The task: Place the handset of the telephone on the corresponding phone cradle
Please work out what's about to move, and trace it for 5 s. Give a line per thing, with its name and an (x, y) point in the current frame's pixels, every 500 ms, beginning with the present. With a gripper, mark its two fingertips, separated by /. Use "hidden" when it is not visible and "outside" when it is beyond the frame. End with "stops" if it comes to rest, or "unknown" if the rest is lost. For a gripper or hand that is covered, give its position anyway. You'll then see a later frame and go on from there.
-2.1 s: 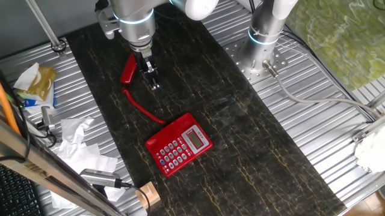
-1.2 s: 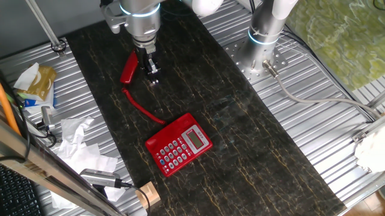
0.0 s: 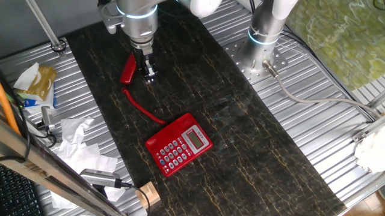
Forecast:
gripper: (147, 81)/(146, 79) (148, 84)/(144, 76) (146, 85)/(141, 76) (145, 89)/(136, 75) (144, 91)/(134, 77) (143, 93)/(133, 80) (141, 93)/(129, 79) (140, 87)/(126, 74) (138, 84)/(125, 71) (138, 80)/(124, 67) (137, 78)/(124, 66)

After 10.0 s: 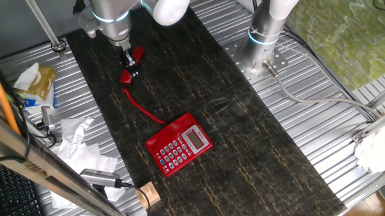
gripper: (132, 76)/(123, 65) (126, 66)/(116, 55) (125, 66)/(114, 54) (124, 67)/(113, 55) (124, 68)/(113, 56) (128, 67)/(115, 55) (130, 67)/(117, 55) (132, 68)/(119, 56) (134, 69)/(121, 57) stops

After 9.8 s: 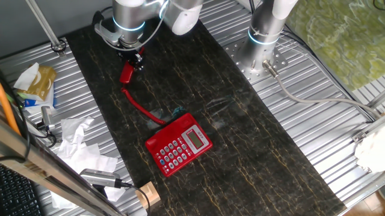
red telephone handset: (131, 65) (131, 65) (131, 65) (132, 65) (132, 65) (132, 65) (132, 65) (134, 64) (134, 62) (133, 59) (131, 55)
gripper: (134, 70)/(124, 62) (134, 70)/(123, 62) (134, 71)/(124, 63) (136, 71)/(124, 63) (137, 71)/(123, 61) (138, 71)/(125, 61) (137, 71)/(125, 62) (136, 70)/(126, 63) (135, 68)/(127, 63) (132, 65)/(125, 59) (130, 61)/(123, 55)

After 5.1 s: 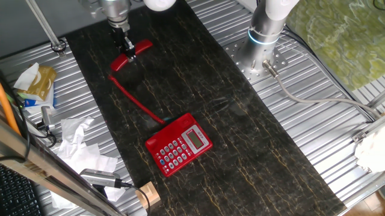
red telephone handset: (131, 55) (132, 60) (134, 65) (135, 71) (134, 74) stops
gripper: (130, 60)/(123, 54) (129, 64)/(124, 57) (130, 72)/(126, 65) (132, 78)/(127, 71) (130, 82)/(125, 74) stops

